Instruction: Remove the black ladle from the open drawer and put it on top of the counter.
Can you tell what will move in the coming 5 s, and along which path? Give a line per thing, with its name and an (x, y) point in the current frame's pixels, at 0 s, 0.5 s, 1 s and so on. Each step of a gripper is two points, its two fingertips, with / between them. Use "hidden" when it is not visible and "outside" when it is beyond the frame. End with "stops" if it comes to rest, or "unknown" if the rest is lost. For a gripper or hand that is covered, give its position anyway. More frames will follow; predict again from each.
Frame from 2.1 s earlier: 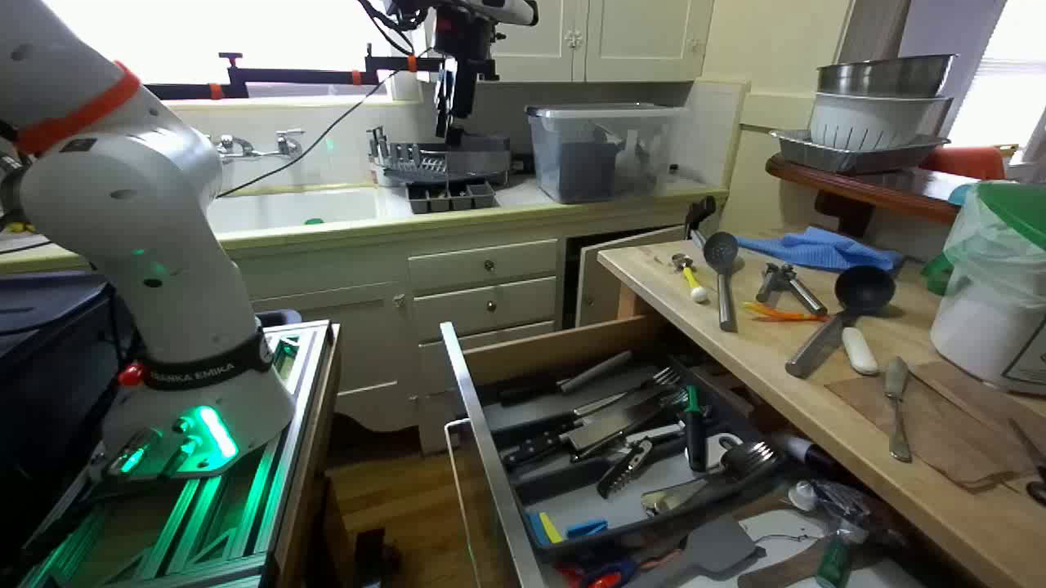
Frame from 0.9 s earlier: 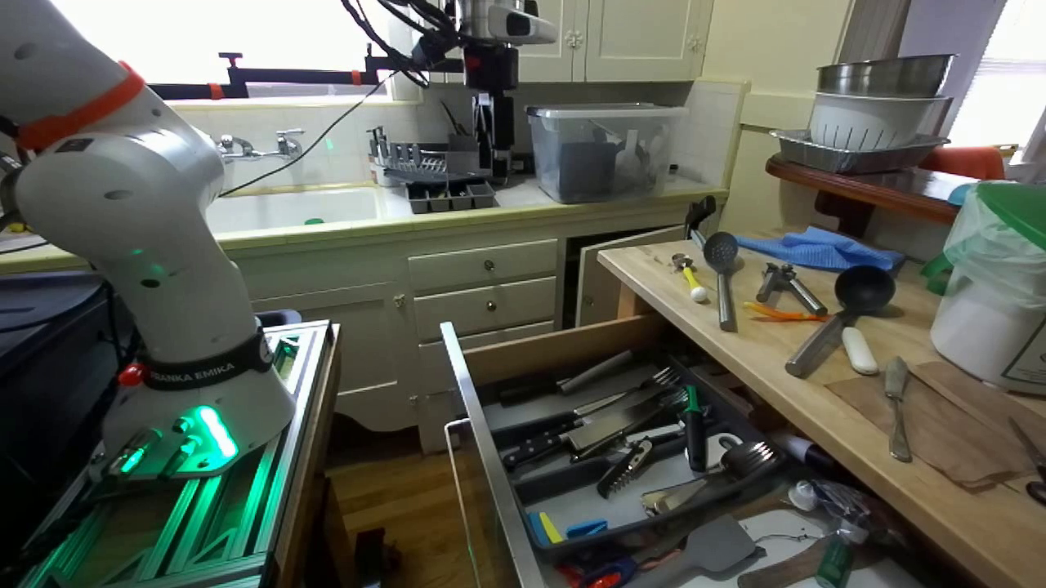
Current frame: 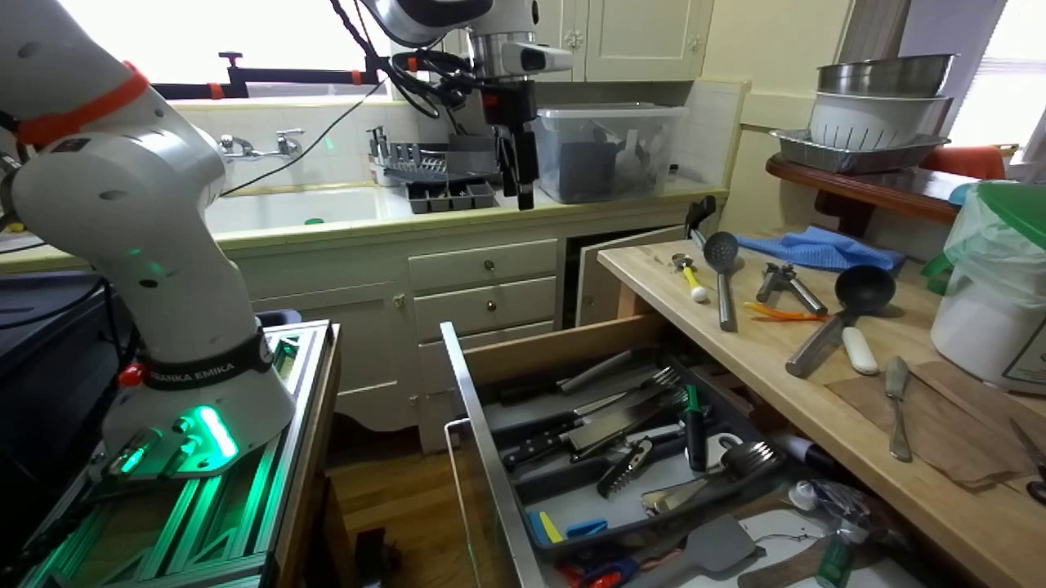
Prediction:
gripper: (527, 209)/(512, 197) (545, 214)/(528, 203) (577, 253)/(557, 236) (577, 304)/(556, 279) (574, 301)/(554, 276) (580, 312)/(560, 284) (602, 322)/(579, 294) (614, 339)/(588, 309) (605, 373)/(585, 344) (613, 370)/(597, 348) (614, 361)/(602, 346)

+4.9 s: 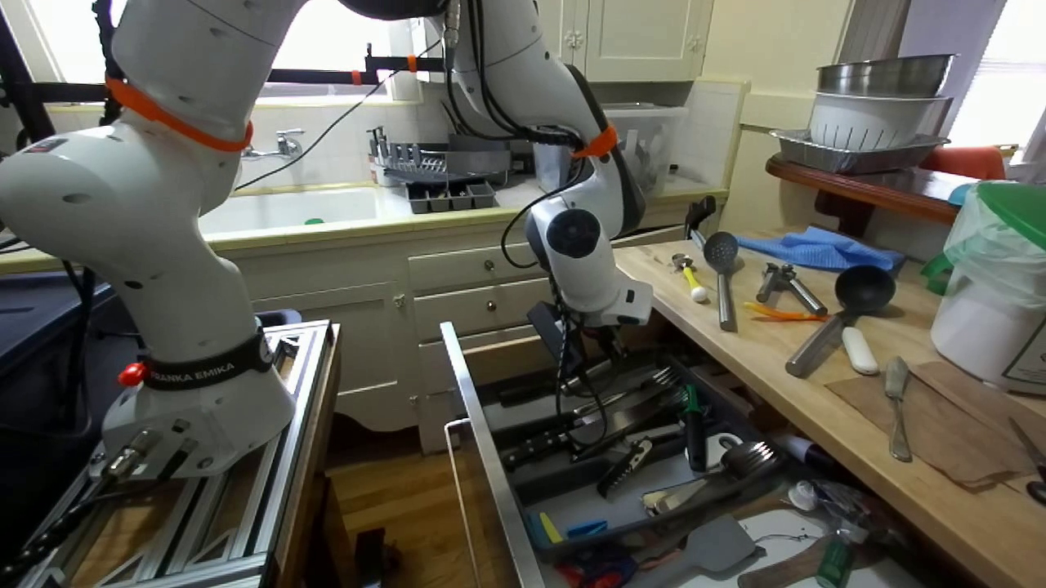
gripper: (615, 361)/(603, 345) (610, 364)/(601, 352) (610, 367)/(603, 359) (609, 365)/(604, 359) (584, 359)/(584, 359) (584, 350)/(582, 347) (617, 346)/(599, 324) (621, 347)/(605, 329) (616, 353)/(605, 340) (610, 361)/(602, 353) (610, 366)/(599, 353)

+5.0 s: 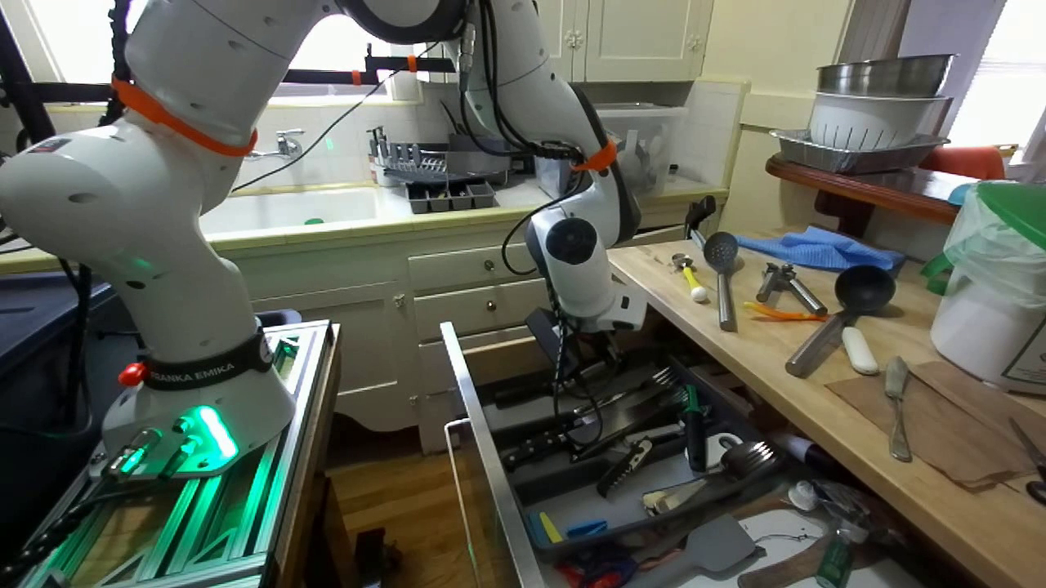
black ladle with grey handle: (623, 358) (623, 358) (628, 358) (618, 353) (612, 357) (618, 342) (614, 324) (614, 338) (637, 335) (664, 268) (719, 224)
gripper: (610, 366)/(599, 353) (601, 377)/(592, 364) (597, 378)/(591, 370) (573, 365)/(567, 357) (559, 373)/(556, 364) (568, 347)/(568, 336) (554, 306)/(558, 295) (543, 302)/(550, 292) (564, 298)/(573, 288) (586, 269)/(590, 259) (639, 247)/(636, 238)

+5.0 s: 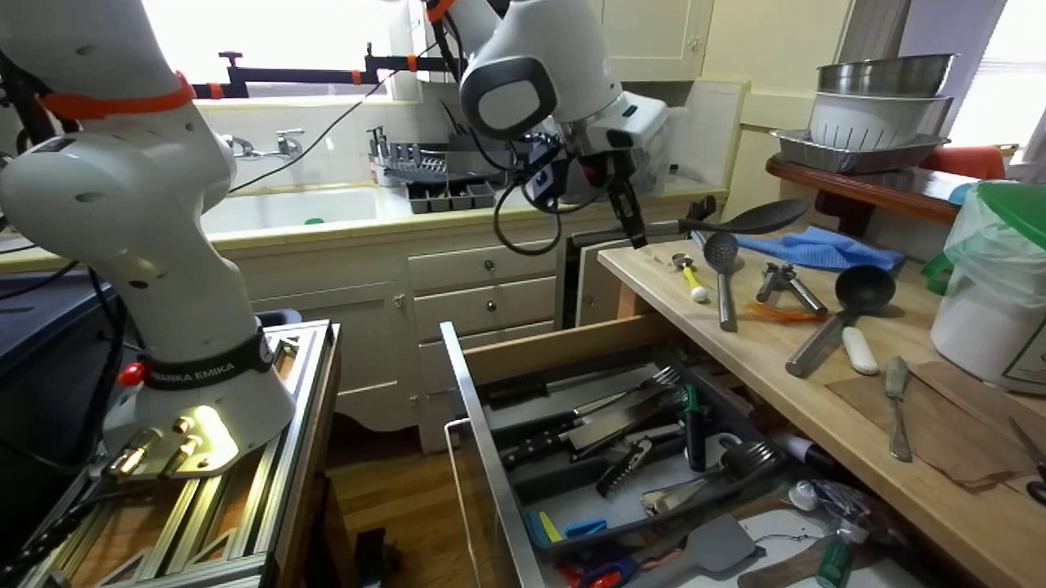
black ladle with grey handle: (719, 224) (718, 190) (715, 185) (708, 197) (708, 224) (710, 226) (707, 234) (705, 241) (705, 246) (706, 252) (707, 259)
gripper: (639, 247)/(636, 238) (677, 208)/(668, 203) (674, 213)/(664, 208) (684, 222)/(672, 219) (700, 250)/(686, 249) (720, 260)/(704, 261) (720, 261)/(705, 263) (724, 272)/(709, 274) (721, 271)/(707, 273) (727, 277)/(713, 280) (729, 282)/(715, 284)

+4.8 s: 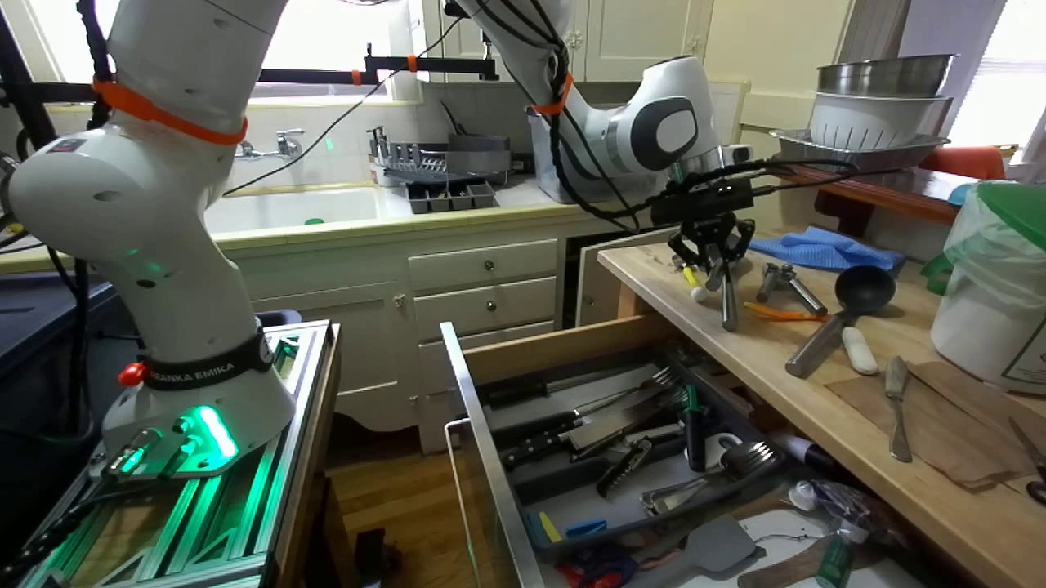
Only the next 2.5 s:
gripper: (728, 280)/(714, 282) (729, 286)/(715, 288) (731, 290)/(717, 292) (746, 286)/(710, 292) (766, 254)/(712, 268) (714, 190)/(658, 196)

